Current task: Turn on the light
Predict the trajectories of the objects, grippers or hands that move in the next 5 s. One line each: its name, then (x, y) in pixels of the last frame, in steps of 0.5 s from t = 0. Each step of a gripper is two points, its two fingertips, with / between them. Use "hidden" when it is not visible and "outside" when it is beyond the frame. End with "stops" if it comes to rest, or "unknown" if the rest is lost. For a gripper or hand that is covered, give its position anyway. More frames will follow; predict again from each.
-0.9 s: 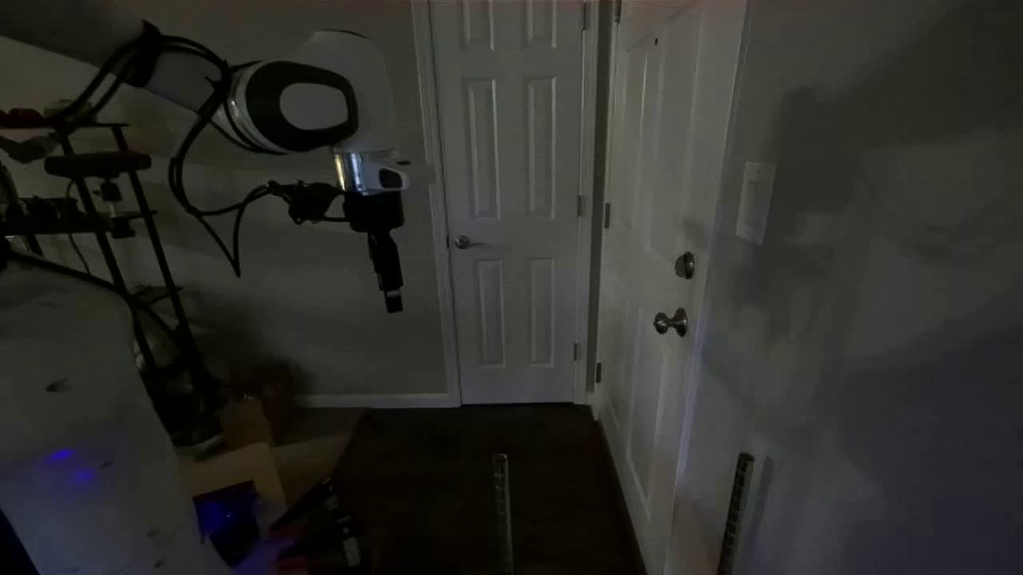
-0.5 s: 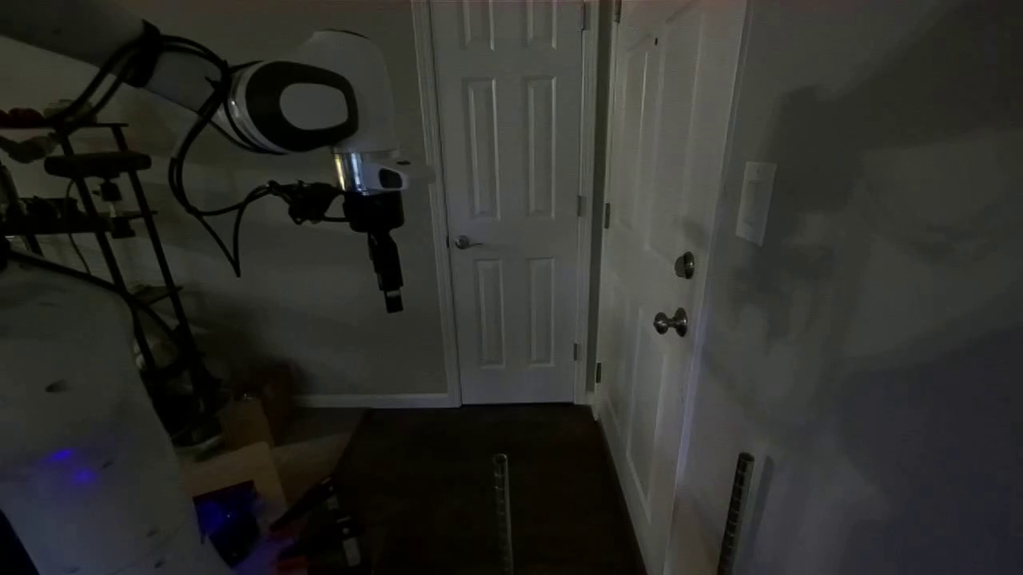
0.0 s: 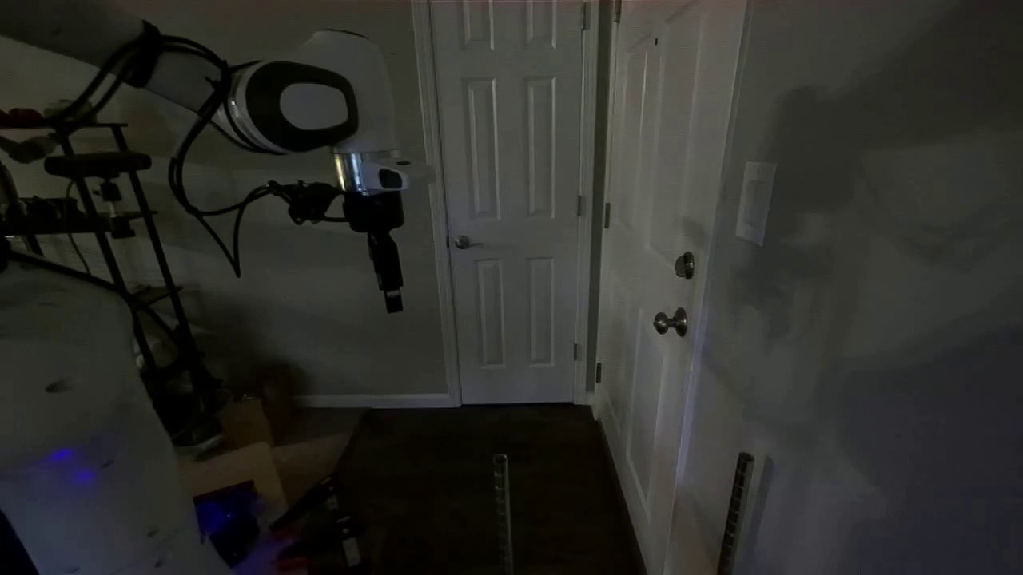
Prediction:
gripper: (396, 312)/(388, 292) (396, 312)/(388, 292) (396, 312)/(388, 292) (403, 315)/(394, 297) (487, 316)/(475, 305) (566, 292)/(563, 290) (609, 259)/(607, 259) (642, 227)/(640, 227) (671, 215)/(669, 214) (694, 203)/(692, 203) (715, 201)/(713, 200)

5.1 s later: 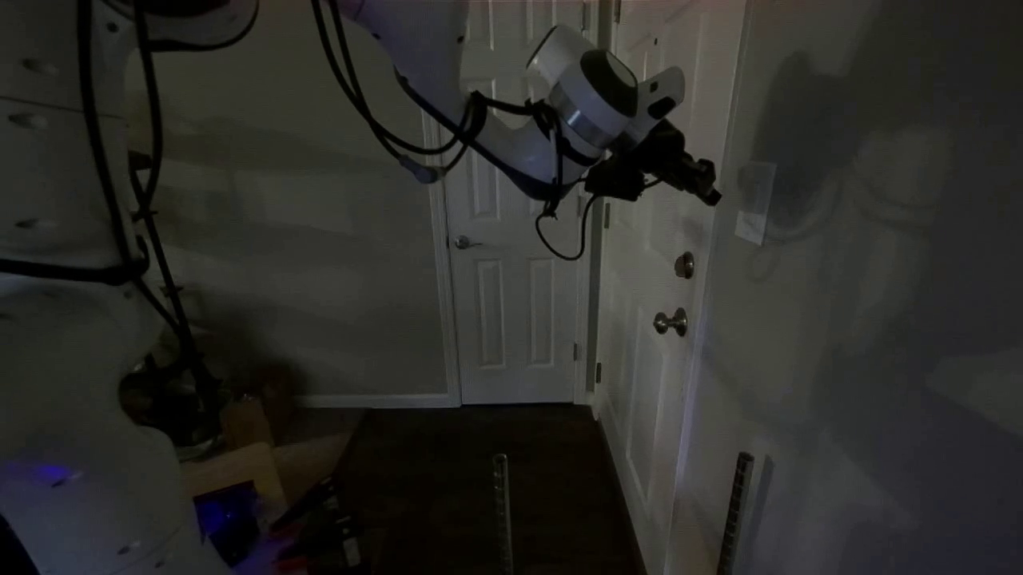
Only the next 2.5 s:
gripper: (718, 201)/(716, 201) (736, 195)/(734, 195) (749, 184)/(747, 184) (745, 201)/(742, 201) (748, 195)/(745, 195) (756, 195)/(754, 195)

